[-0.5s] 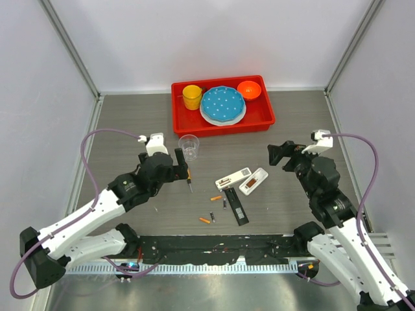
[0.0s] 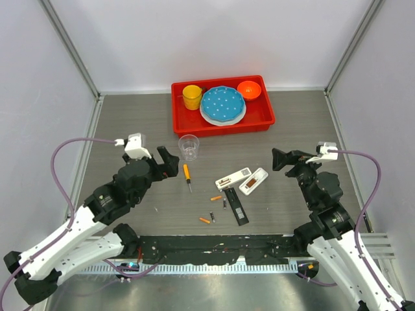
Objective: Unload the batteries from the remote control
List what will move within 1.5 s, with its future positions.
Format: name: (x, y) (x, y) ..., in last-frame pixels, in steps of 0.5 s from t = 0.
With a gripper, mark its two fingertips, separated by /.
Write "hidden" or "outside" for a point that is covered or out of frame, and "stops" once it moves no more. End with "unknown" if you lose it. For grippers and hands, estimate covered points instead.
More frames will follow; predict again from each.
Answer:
robot's left gripper: (155, 160)/(178, 157) (156, 169)/(178, 165) stops
robot's right gripper: (273, 149)/(295, 151) (268, 152)/(289, 154) (263, 154)/(284, 156) (263, 154)/(283, 156)

